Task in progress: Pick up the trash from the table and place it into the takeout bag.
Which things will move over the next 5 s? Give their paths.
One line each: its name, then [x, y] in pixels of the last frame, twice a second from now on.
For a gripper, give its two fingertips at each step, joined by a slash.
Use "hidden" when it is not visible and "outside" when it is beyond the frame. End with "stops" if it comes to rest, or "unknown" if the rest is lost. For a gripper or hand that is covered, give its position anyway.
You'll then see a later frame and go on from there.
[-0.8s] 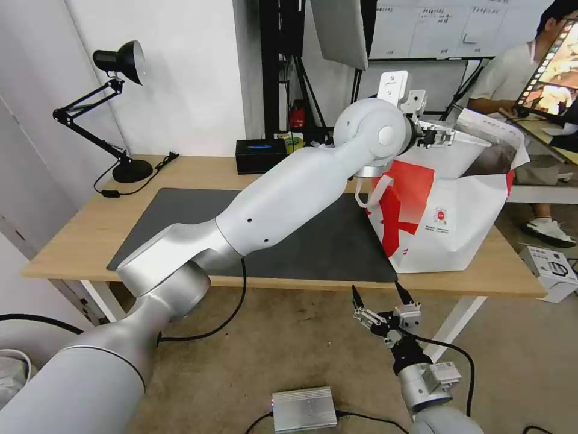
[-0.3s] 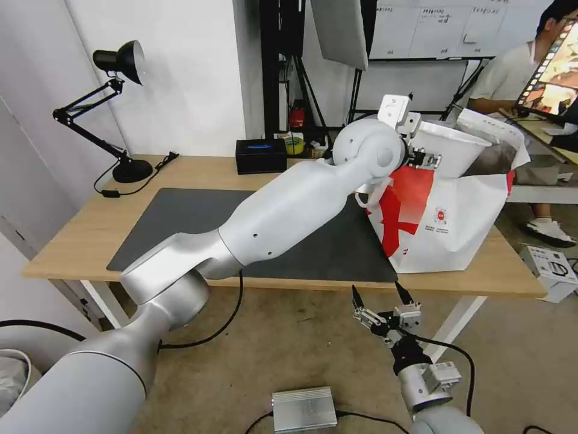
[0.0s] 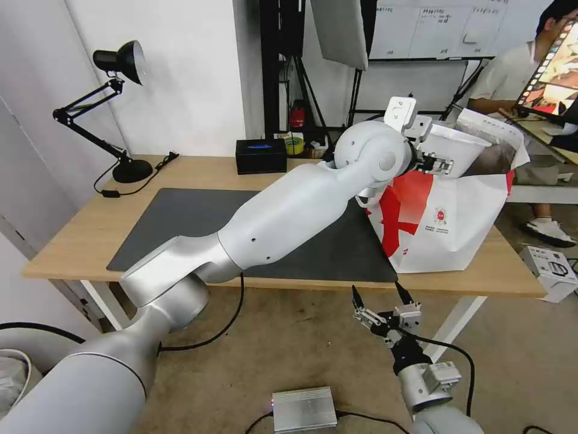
robot's left gripper: [402, 154]/[449, 164] [396, 171]/[440, 183] [420, 153]/[475, 160] [333, 140]/[376, 139] [260, 156]/[297, 157] [239, 186]/[277, 192] [214, 217]/[253, 222] [191, 246]/[234, 253] [192, 258]/[235, 264] [190, 264]/[233, 269] [190, 265]/[233, 270]

